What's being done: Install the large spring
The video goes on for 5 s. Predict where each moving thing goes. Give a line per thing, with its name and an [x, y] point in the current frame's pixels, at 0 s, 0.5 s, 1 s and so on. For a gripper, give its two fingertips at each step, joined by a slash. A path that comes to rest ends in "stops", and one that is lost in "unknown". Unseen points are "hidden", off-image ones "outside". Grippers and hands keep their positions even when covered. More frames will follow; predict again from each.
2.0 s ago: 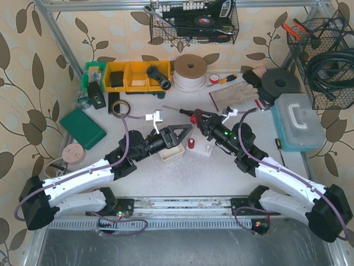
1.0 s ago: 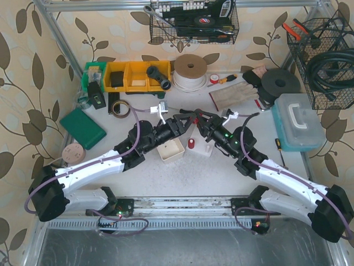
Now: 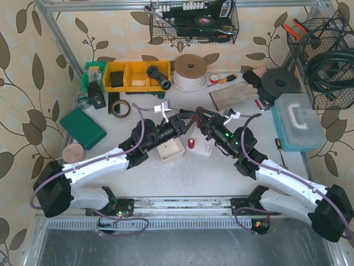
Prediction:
large red spring: [195, 118] [195, 119] [189, 122] [188, 131] [192, 135] [192, 133] [191, 133] [191, 133] [193, 131] [209, 135] hidden
robot's left gripper: [195, 117]/[197, 115] [195, 118]/[197, 115] [186, 121]/[189, 119] [183, 137]/[185, 136] [187, 136]/[188, 135] [188, 133]/[188, 132] [188, 133]/[188, 132] [188, 134]/[189, 133] [180, 138]/[185, 136] [155, 145]/[166, 144] [148, 145]/[160, 143]
robot's right gripper: [198, 109]/[197, 113] [198, 110]/[197, 114] [203, 107]/[205, 116] [202, 123]/[204, 127] [198, 129]/[198, 132] [196, 130]/[196, 132] [195, 130]/[195, 132] [194, 131]/[194, 132] [196, 129]/[198, 129] [210, 133]/[214, 132] [212, 139]/[218, 137]

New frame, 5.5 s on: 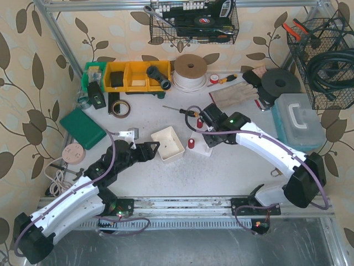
robot's right gripper: [209, 139]/[215, 136] [207, 140]/[213, 138] [205, 143]/[210, 140] [205, 143]/[210, 140] [207, 148]/[213, 146] [205, 150]/[210, 148] [202, 148]/[207, 146] [198, 146]/[203, 143] [198, 149]/[211, 144] [200, 144]/[214, 138] [202, 135]/[219, 129]

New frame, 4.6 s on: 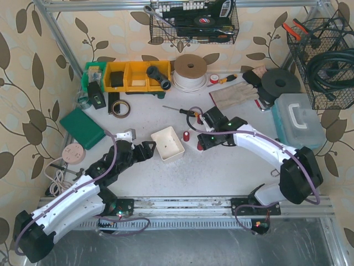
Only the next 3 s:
robot's left gripper: [142, 147]/[155, 143] [142, 148]/[155, 144] [140, 147]/[153, 143] [109, 127]/[129, 122] [91, 132]/[110, 129] [100, 131]/[118, 130] [101, 129]/[119, 128]
robot's right gripper: [200, 143]/[214, 138] [202, 134]/[219, 127] [207, 131]/[225, 125] [224, 125]/[248, 121] [237, 124]/[260, 123] [236, 125]/[258, 124] [237, 120]/[258, 119]

